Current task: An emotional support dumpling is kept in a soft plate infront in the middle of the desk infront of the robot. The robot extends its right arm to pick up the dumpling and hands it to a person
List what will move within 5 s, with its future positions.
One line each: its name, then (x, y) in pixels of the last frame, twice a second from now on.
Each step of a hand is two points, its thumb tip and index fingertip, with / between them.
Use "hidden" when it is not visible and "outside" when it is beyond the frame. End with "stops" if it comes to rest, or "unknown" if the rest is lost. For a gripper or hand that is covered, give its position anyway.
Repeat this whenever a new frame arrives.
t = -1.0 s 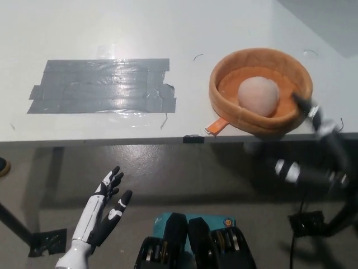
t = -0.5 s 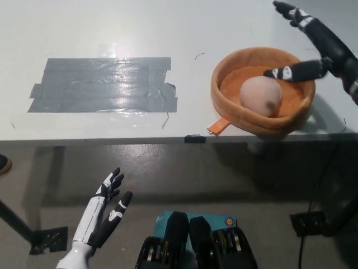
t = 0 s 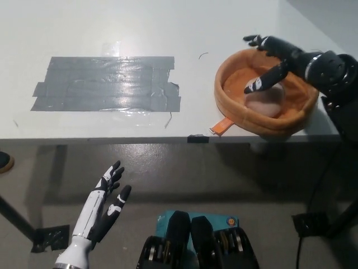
pale pink plush dumpling: (261, 96) (261, 96) (261, 96) (261, 97) (255, 99) (254, 96) (266, 71) (268, 25) (249, 1) (209, 15) (191, 42)
left white robot hand: (129, 186)/(119, 161) (130, 182)/(120, 157) (129, 179)/(120, 154) (130, 178)/(120, 152) (131, 172)/(121, 147) (129, 167)/(120, 142) (128, 151)/(121, 126) (131, 149)/(123, 123) (133, 153)/(126, 127) (133, 155)/(127, 130) (137, 157)/(129, 131)
right black robot hand: (245, 91)/(244, 39) (245, 104)/(242, 55) (253, 109)/(249, 61) (257, 115)/(249, 71) (253, 116)/(242, 76) (243, 106)/(244, 72) (251, 76)/(259, 45) (257, 38)/(266, 7) outside (199, 13)/(208, 3) (173, 44)/(180, 17)
human hand: outside outside outside outside outside outside outside outside (152, 64)/(166, 104) (151, 85)/(173, 117) (154, 83)/(175, 113)

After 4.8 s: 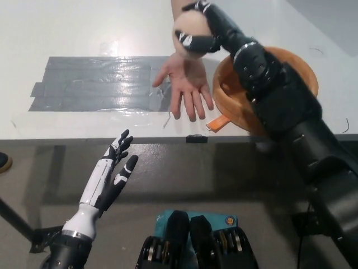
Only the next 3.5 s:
pale pink plush dumpling: (194, 34) (186, 54) (180, 69) hidden hidden hidden hidden hidden
left white robot hand: (135, 156)/(128, 130) (139, 158)/(131, 132) (143, 160)/(134, 133) (142, 157)/(134, 130) (142, 147)/(134, 121) (145, 148)/(134, 122) (143, 161)/(131, 136) (143, 174)/(130, 150)
right black robot hand: (176, 32)/(182, 8) (169, 62)/(178, 29) (164, 87)/(176, 43) (169, 45)/(191, 8) (177, 17)/(219, 0) (202, 105)/(233, 30) (231, 192)/(252, 132) (227, 209)/(248, 156)
human hand: (154, 85)/(176, 117) (154, 79)/(174, 107) (155, 72)/(171, 98) outside outside outside outside outside

